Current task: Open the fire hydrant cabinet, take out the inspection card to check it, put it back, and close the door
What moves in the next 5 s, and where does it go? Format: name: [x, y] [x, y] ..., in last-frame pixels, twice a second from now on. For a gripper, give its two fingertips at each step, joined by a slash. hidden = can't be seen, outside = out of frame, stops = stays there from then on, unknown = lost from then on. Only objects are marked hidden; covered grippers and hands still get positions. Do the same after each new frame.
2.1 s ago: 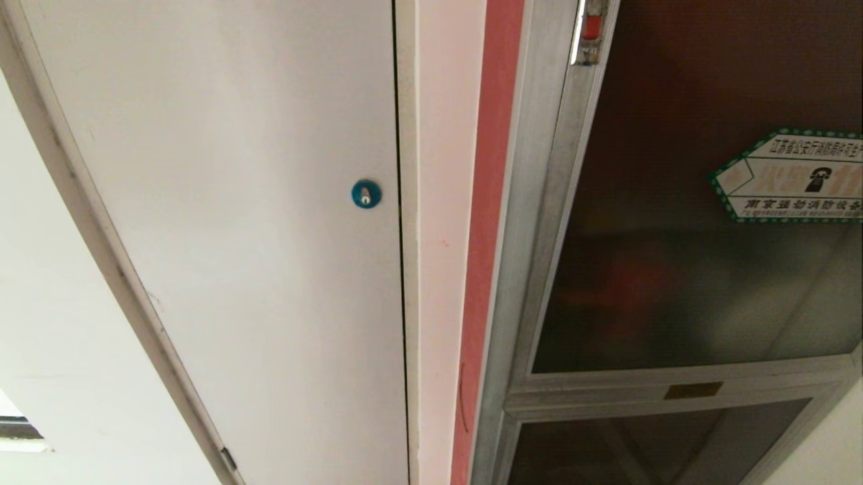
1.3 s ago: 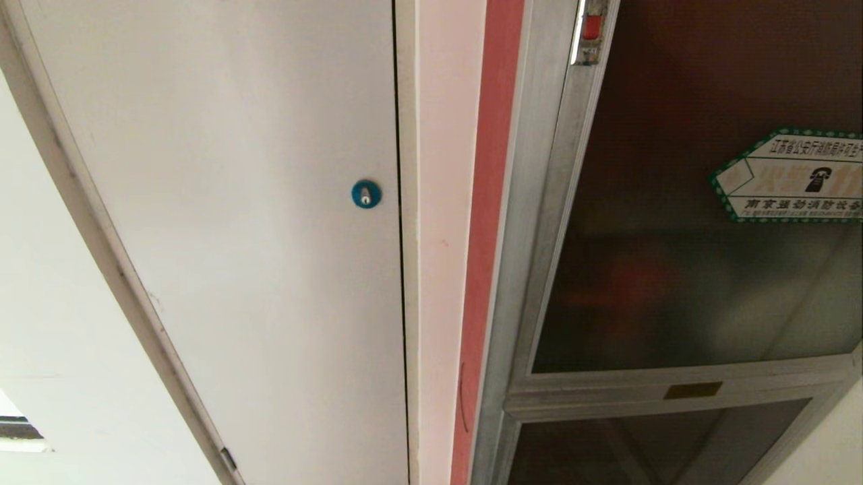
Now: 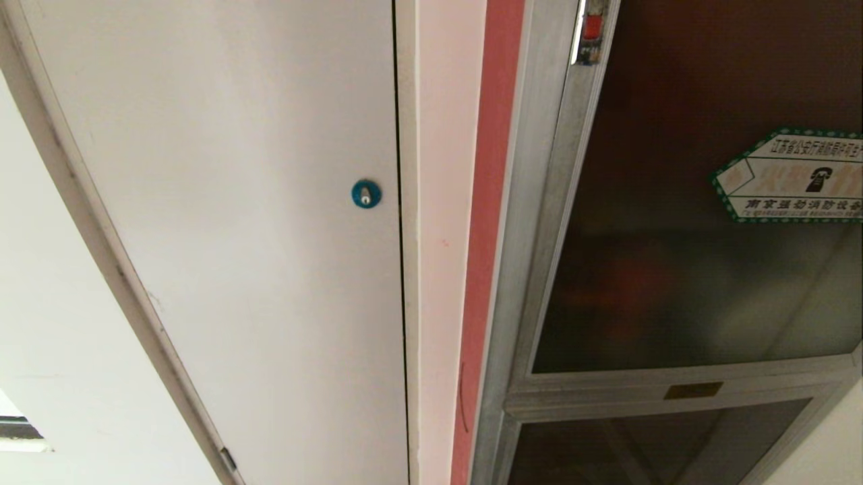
robot's right gripper: outside outside outside outside outside [598, 1]/[599, 2] [592, 1]/[592, 2] [590, 17]/[590, 18] [598, 11]/[598, 12] [605, 9]/[606, 11] [612, 3]/[613, 5]

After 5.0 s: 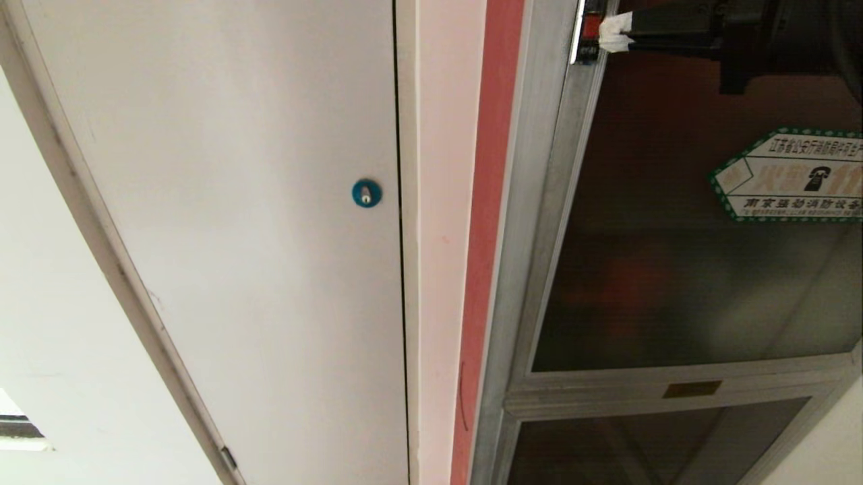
aluminium-framed glass cabinet door: [703, 187] [703, 187] [703, 187] [703, 187] [703, 187] [703, 187] [703, 187] [704, 188] [709, 194] [715, 201] [719, 206]
robot's right gripper: [612, 3]/[613, 5] [607, 38]/[608, 38] outside outside outside outside outside outside outside outside outside

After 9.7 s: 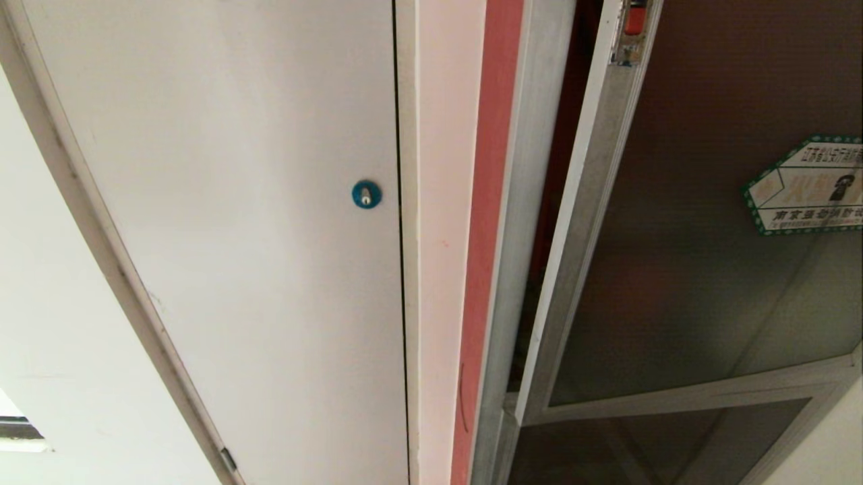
robot's left gripper: outside outside outside outside outside [135, 279]/[136, 280] [325, 214]/[327, 215] [467, 207]/[471, 208] [556, 215]/[560, 216] [556, 214]/[560, 216] [547, 204]/[551, 205]

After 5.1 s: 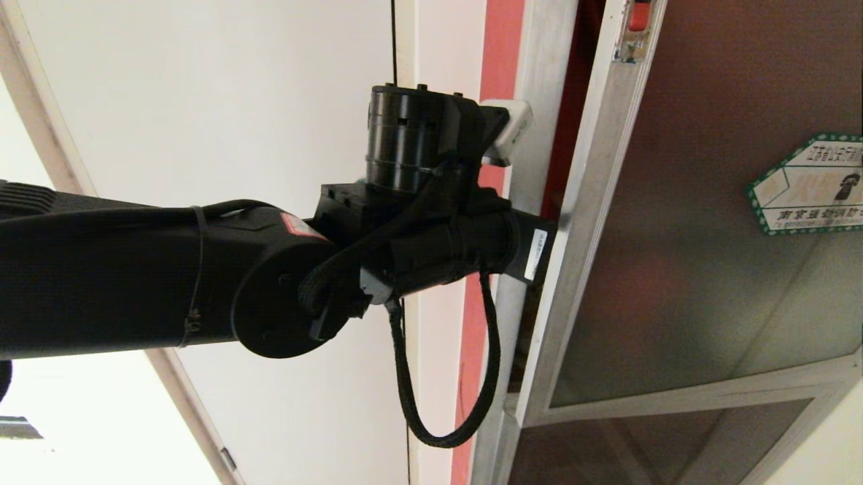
aluminium-framed glass cabinet door: [716, 203] [716, 203] [716, 203] [738, 226] [783, 279] [836, 354] hidden hidden hidden [851, 412] [846, 417]
robot's left gripper: [547, 201]/[550, 202] [553, 206]/[557, 207] [563, 211]/[566, 212] [606, 227]/[610, 229] [669, 280]/[674, 283] [759, 342]/[766, 346] [836, 424]/[845, 430] outside outside outside outside

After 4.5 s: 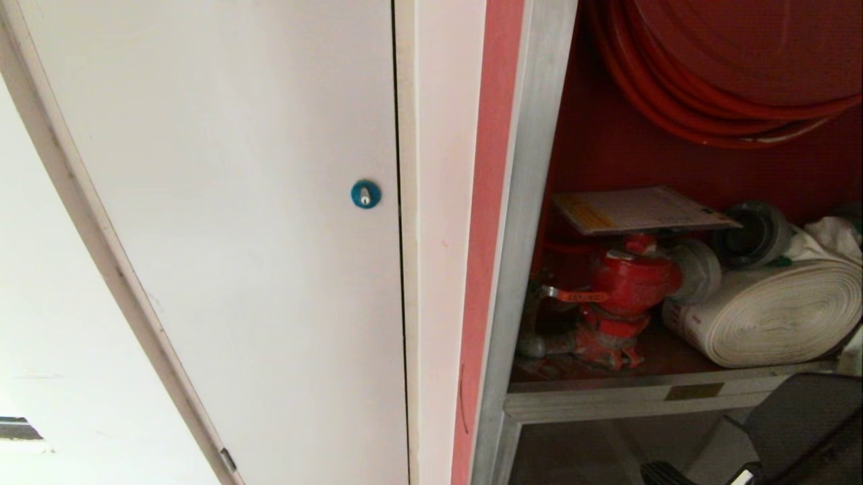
robot's left gripper: outside outside [522, 381]/[526, 384] [297, 316]/[299, 317] [113, 306]/[117, 306] outside outside outside outside stops

